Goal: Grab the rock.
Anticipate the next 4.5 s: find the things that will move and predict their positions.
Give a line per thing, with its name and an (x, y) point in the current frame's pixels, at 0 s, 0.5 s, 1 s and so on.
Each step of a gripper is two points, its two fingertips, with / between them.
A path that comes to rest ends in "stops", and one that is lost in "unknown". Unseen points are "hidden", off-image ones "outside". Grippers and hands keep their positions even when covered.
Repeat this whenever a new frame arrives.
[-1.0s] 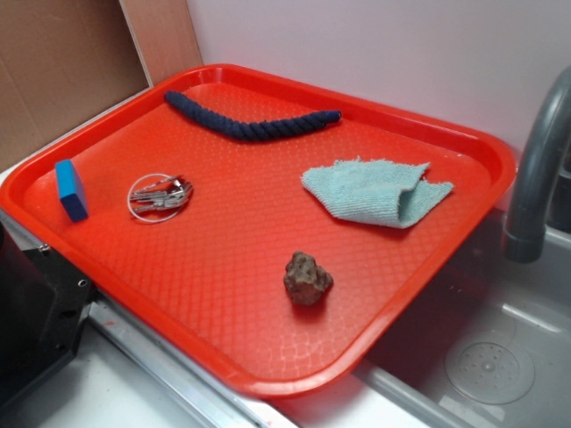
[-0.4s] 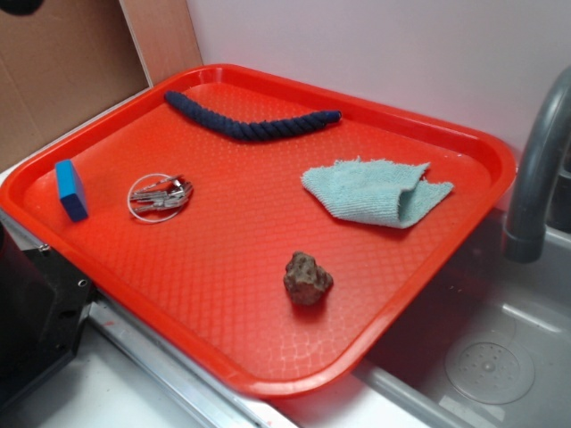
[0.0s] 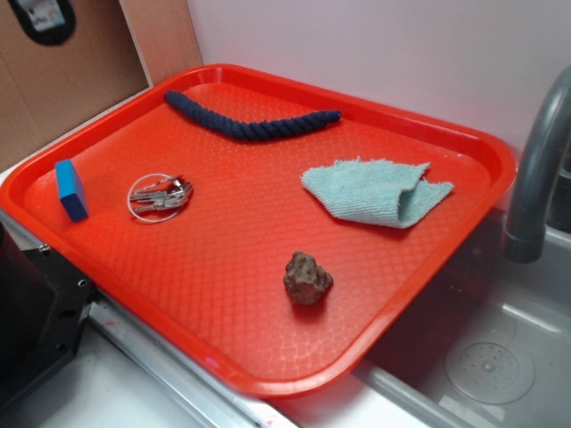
brown rock: (308, 278) (308, 278) (308, 278) (308, 278) (308, 278) (308, 278) (312, 278) (297, 236) (266, 166) (200, 81)
robot's right gripper: (75, 20)/(88, 50) (196, 66)/(162, 108) (267, 125)/(197, 166) (307, 195)/(229, 231) (335, 238)/(267, 281) (352, 276)/(282, 315) (352, 278)/(289, 311) (353, 273)/(305, 300) (283, 178)/(257, 201) (184, 83)/(184, 106)

